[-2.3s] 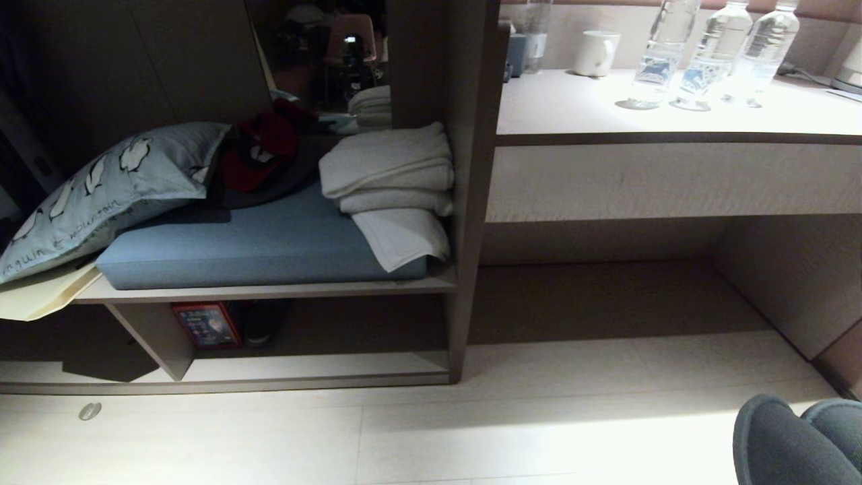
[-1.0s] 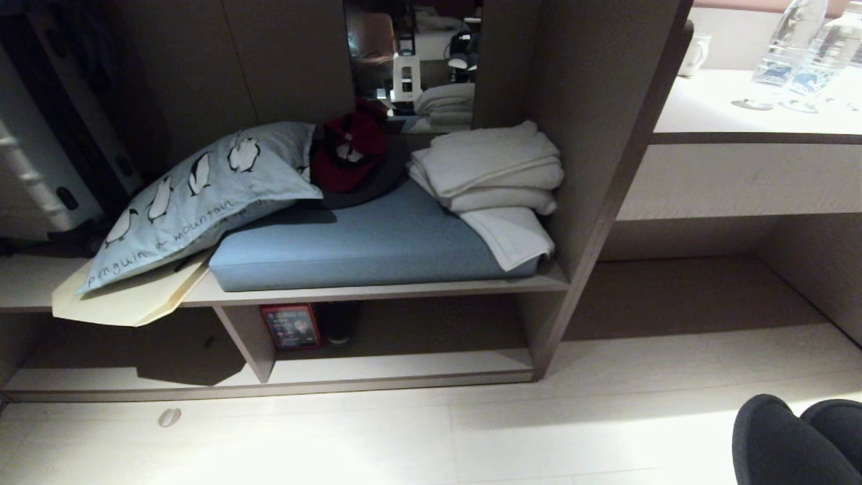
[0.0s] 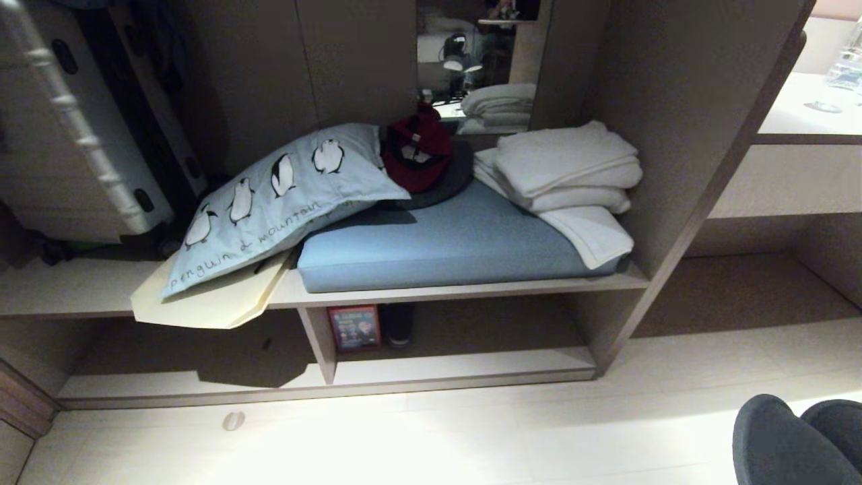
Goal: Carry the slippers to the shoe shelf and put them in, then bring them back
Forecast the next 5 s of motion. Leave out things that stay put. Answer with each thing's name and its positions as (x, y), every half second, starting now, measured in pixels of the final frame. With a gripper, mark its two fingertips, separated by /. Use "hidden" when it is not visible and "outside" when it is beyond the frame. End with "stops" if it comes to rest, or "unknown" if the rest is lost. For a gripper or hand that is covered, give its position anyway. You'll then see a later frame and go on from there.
grey slipper: (797, 458) (797, 458) (797, 458) (799, 457) (809, 450) (811, 438) (780, 404) (758, 382) (778, 405) (793, 431) (783, 451)
grey slipper: (842, 442) (842, 442) (842, 442) (843, 439) (849, 422) (850, 403) (829, 377) (814, 358) (825, 370) (834, 389) (833, 429)
robot's right gripper: outside outside outside outside outside outside outside (741, 335)/(744, 335) (770, 337)/(773, 337) (848, 431)/(852, 430) outside

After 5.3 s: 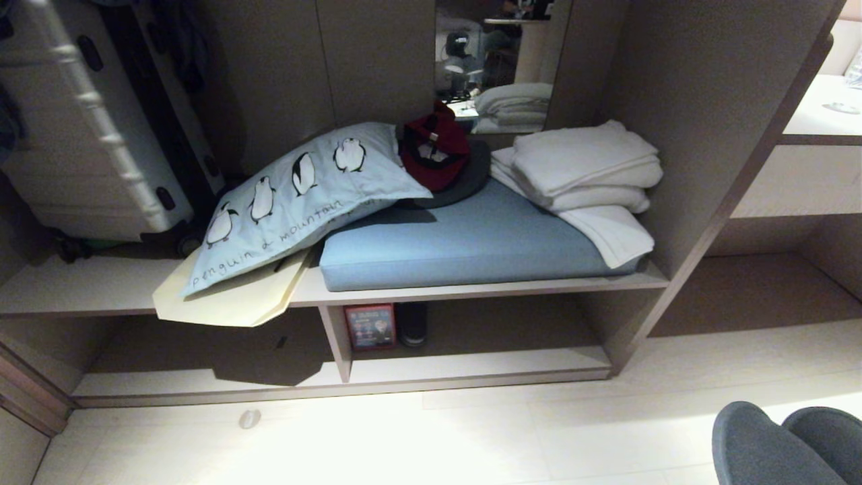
grey slipper: (777, 462) (795, 459) stops

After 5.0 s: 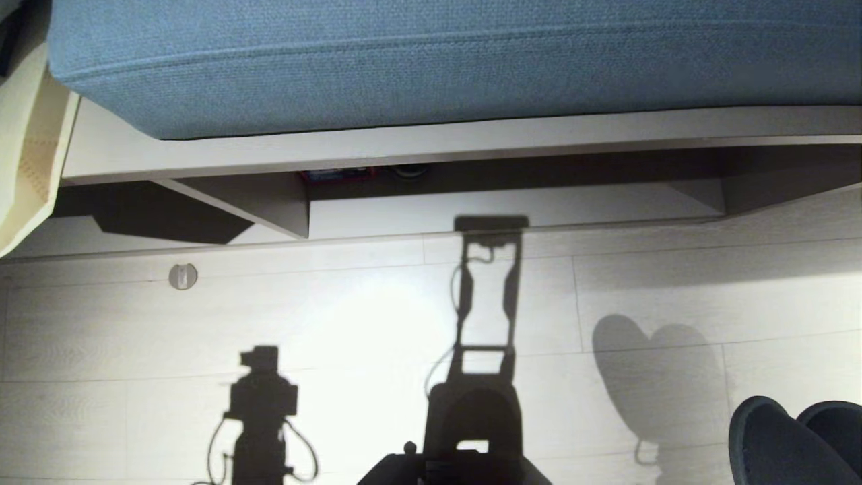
grey slipper: (793, 459) (792, 459) (791, 459) (791, 459) (818, 425) (830, 369) (790, 327) (741, 290) (700, 241) (658, 193) (636, 170)
grey slipper: (839, 443) (839, 443) (838, 443) (838, 443) hidden hidden (840, 291) (810, 279) (770, 236) (731, 192) (710, 172)
robot's right gripper: outside outside outside outside outside outside (816, 289)/(820, 289) (771, 244)/(774, 244) (730, 179)/(733, 179) (692, 136)/(695, 135) (670, 133)/(673, 132)

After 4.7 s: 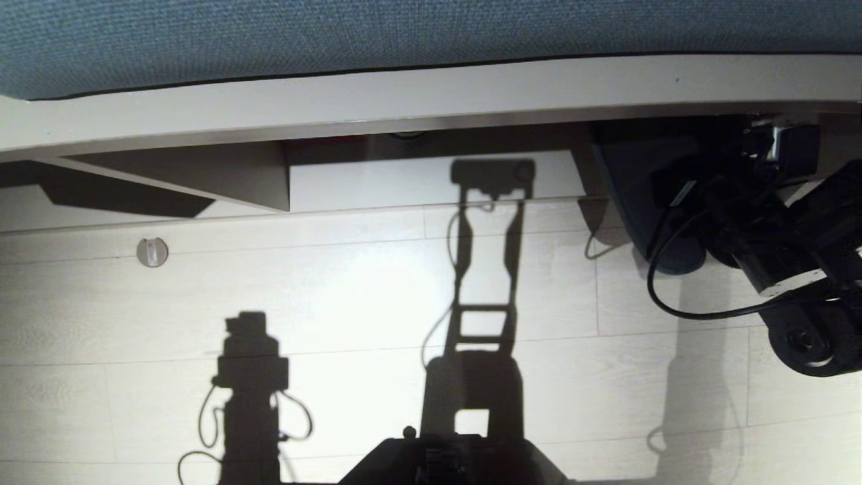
grey slipper: (644, 176) (633, 166) (622, 156) (613, 149) stops
grey slipper: (718, 178) (706, 169) (695, 161) (686, 155) stops
robot's right gripper: (684, 133)/(687, 133) (667, 130)/(669, 130) (659, 130)/(662, 130) (659, 127)/(662, 127) (653, 124)/(674, 124) (640, 123)/(693, 123) (644, 123)/(713, 122) (642, 145)/(715, 145) (641, 159)/(713, 160) (673, 153)/(755, 156) (697, 167)/(786, 170)

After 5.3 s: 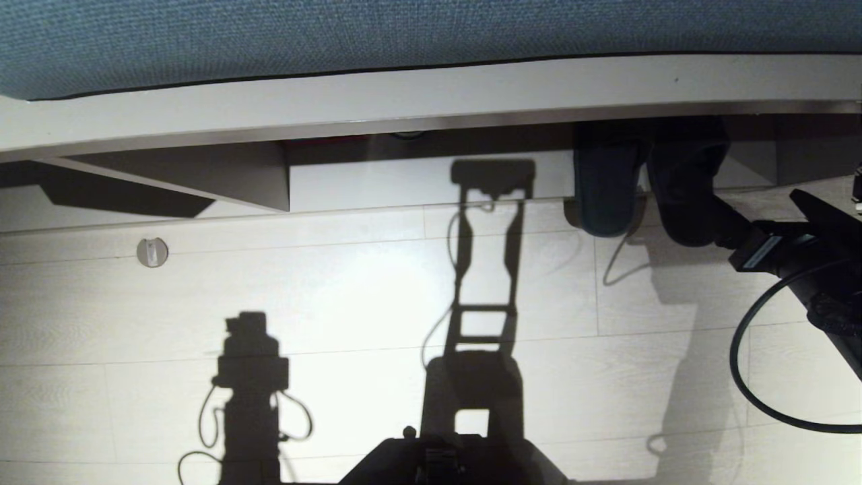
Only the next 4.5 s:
robot's right gripper: (709, 190)/(801, 192) (750, 262)/(791, 260) (842, 338)/(845, 338) outside outside outside outside outside (804, 330)/(806, 330) (752, 309)/(754, 309)

